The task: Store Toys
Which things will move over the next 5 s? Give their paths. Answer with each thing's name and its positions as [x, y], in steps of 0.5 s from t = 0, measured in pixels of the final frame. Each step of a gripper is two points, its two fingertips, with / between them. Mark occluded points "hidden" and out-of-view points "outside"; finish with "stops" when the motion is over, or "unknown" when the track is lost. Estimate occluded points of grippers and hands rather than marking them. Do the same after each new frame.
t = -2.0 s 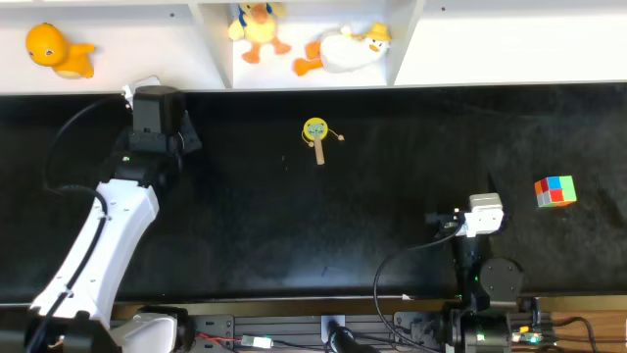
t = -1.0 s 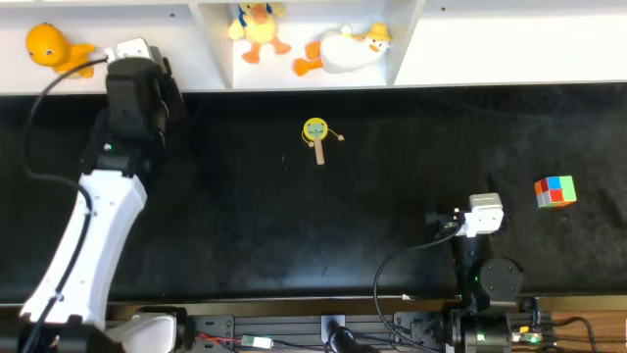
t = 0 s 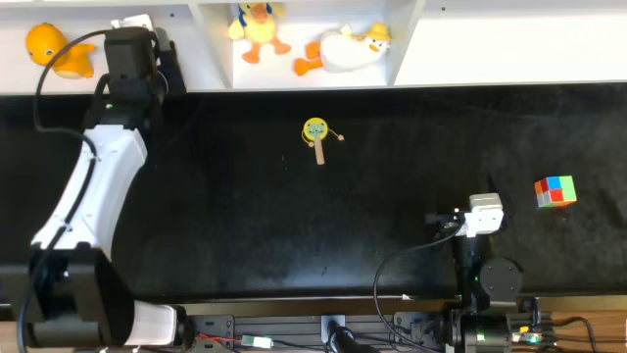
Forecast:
robot's left gripper: [147, 62]/[168, 58] [151, 50]/[171, 46] [150, 50]/[170, 47] [151, 50]/[171, 46] [139, 58]/[188, 51] [133, 79]/[184, 72] [123, 141]/[178, 133] [116, 163]/[173, 157] [120, 169]/[176, 167] [137, 182]/[189, 178] [138, 183]/[191, 180]

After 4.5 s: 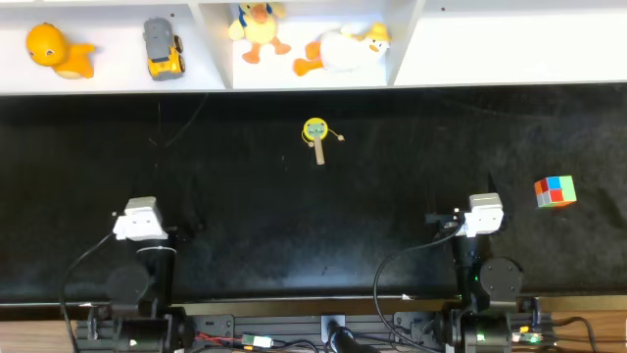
robot's right gripper: [432, 179]/[489, 173] [432, 179]/[489, 173] [432, 179]/[489, 173] [432, 179]/[489, 173] [432, 179]/[489, 174] [438, 177]/[495, 175] [429, 179]/[484, 175] [419, 175]/[476, 170] [391, 183]/[447, 181] [361, 190]/[414, 195] [347, 178]/[399, 187]

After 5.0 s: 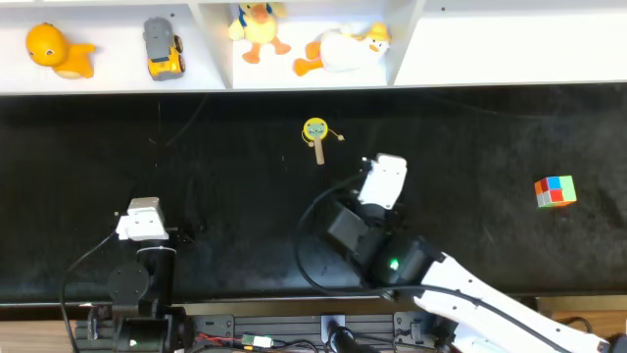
robot's right gripper: [347, 178]/[399, 187] [348, 170]/[398, 181] [327, 162]/[375, 168] [321, 175]/[368, 176] [309, 164]/[355, 164] [303, 164]/[348, 162] [309, 160]/[353, 158] [306, 162]/[350, 154] [308, 162]/[346, 156] [318, 160]/[334, 158] [322, 160]/[328, 159]

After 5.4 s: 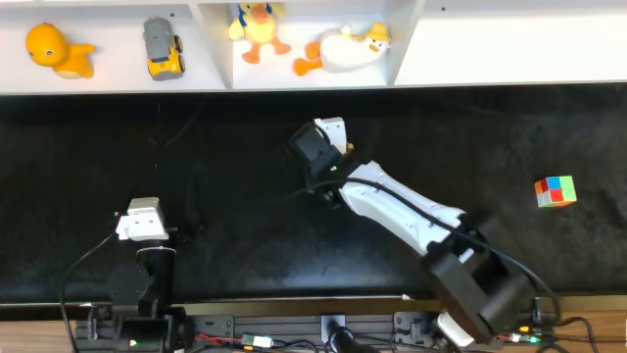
yellow rattle drum with wooden handle: [325, 141] hidden [435, 148] [448, 138] [466, 112] [454, 72] [445, 55] [437, 38] [433, 36] [431, 39] [429, 41]
robot's right gripper: [331, 168]/[336, 167] [350, 174]/[356, 173] [412, 185]/[418, 186] [443, 173]/[450, 174] [463, 145]/[469, 146] [455, 103]/[461, 102] [446, 70]/[452, 69] [441, 63]/[447, 62] [433, 66]/[439, 65] [429, 68]/[441, 66] [429, 83]/[449, 79]

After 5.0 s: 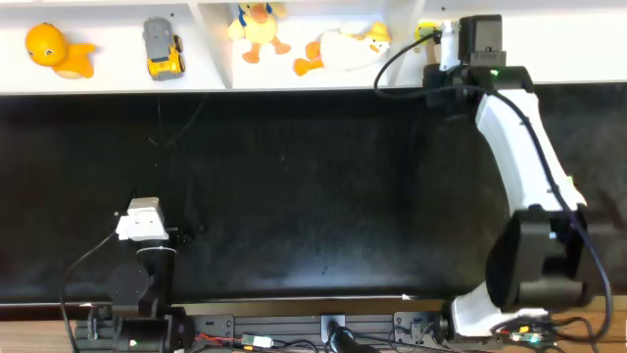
robot's right gripper: [429, 83]/[449, 79] [431, 129]/[465, 123] [431, 160]/[484, 151] [436, 157]/[491, 148] [443, 156]/[502, 147] [444, 170]/[504, 161] [480, 189]/[540, 192] [502, 213]/[559, 214] [532, 236]/[592, 236] [563, 243]/[622, 239] [568, 230]/[625, 223]

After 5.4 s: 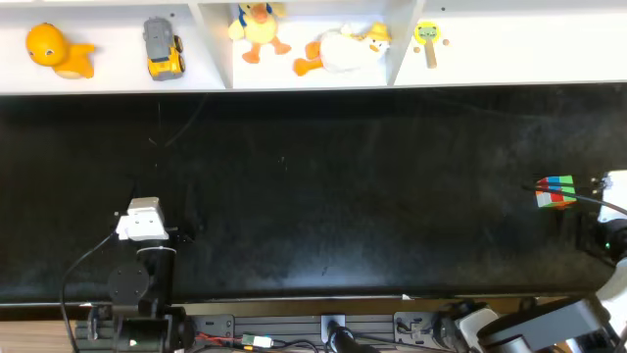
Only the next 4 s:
robot's right gripper: [560, 215]/[614, 209] [543, 199]/[593, 190] [540, 198]/[589, 195] [543, 196]/[593, 194] [539, 201]/[589, 199] [537, 203]/[586, 202] [542, 203]/[581, 202] [549, 200]/[572, 199] [543, 193]/[567, 192]

